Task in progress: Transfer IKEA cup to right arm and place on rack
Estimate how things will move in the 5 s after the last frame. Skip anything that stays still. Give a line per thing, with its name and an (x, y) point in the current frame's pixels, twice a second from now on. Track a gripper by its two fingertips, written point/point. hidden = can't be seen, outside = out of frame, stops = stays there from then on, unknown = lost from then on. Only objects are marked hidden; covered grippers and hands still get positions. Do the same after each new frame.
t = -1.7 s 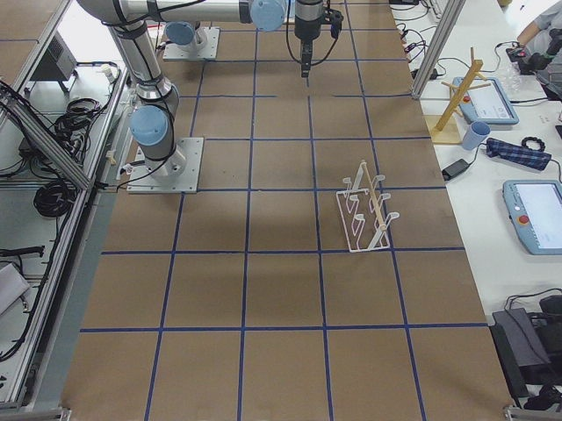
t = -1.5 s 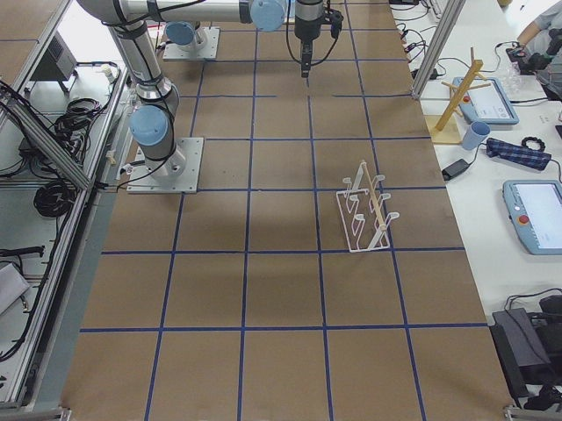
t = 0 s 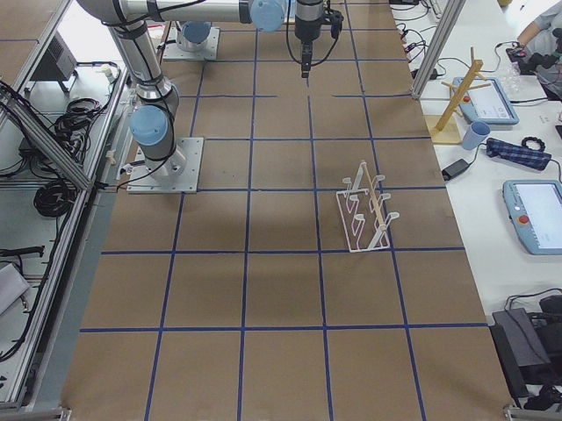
robot's left gripper: outside outside outside outside outside/(289, 1) outside/(289, 4) (294, 3)/(292, 4) (302, 0)/(302, 1) outside (312, 7)/(312, 8) (308, 13)/(308, 13)

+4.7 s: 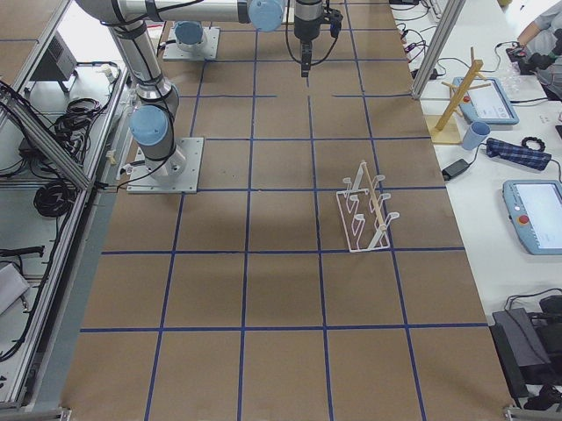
robot's left gripper: (312, 12)/(312, 12) (304, 10)/(304, 10) (298, 11)/(298, 11) (300, 11)/(300, 11) (297, 12)/(297, 11) (296, 11)/(296, 11) stops
robot's right gripper: (304, 59)/(305, 77) (305, 57)/(306, 76) (307, 53)/(315, 71) (302, 33)/(318, 51) (291, 8)/(315, 21) outside/(321, 3) outside outside/(316, 3) (286, 2)/(313, 6) stops

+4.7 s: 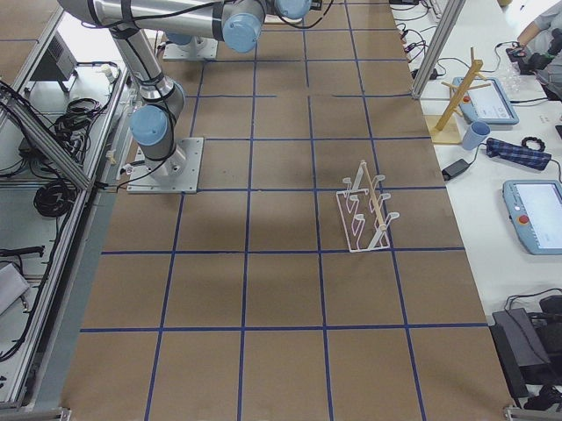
robot's left gripper: (293, 8)/(293, 8) (293, 8)/(293, 8) (292, 8)/(293, 7) (292, 7)/(292, 7) (292, 7)/(292, 6) (288, 11)/outside (287, 13)/outside (288, 10)/outside outside outside outside
robot's right gripper: (285, 2)/(311, 6) (284, 2)/(311, 6) (283, 2)/(309, 5) (281, 3)/(306, 7) (283, 3)/(304, 6) (284, 3)/(303, 6) (284, 3)/(303, 6) (287, 8)/(305, 12) (299, 37)/(318, 43) (303, 83)/(321, 91) (311, 136)/(330, 144)

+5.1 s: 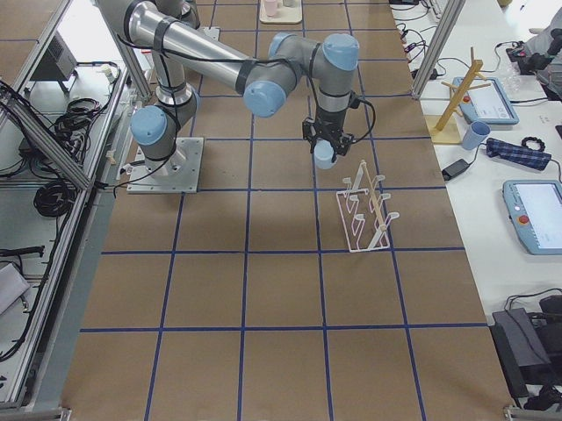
light blue cup: (324, 154) (336, 165) (339, 165) (341, 167) (345, 172) (348, 177) (345, 185) stops
robot's right gripper: (314, 150)/(333, 158) (325, 166)/(344, 174) (330, 163)/(349, 169) (336, 172)/(356, 178) (337, 176)/(356, 181) (338, 177)/(358, 183) (336, 171)/(362, 178) (328, 134)/(352, 143) (302, 88)/(317, 100) (297, 72)/(304, 86) (310, 64)/(314, 80)

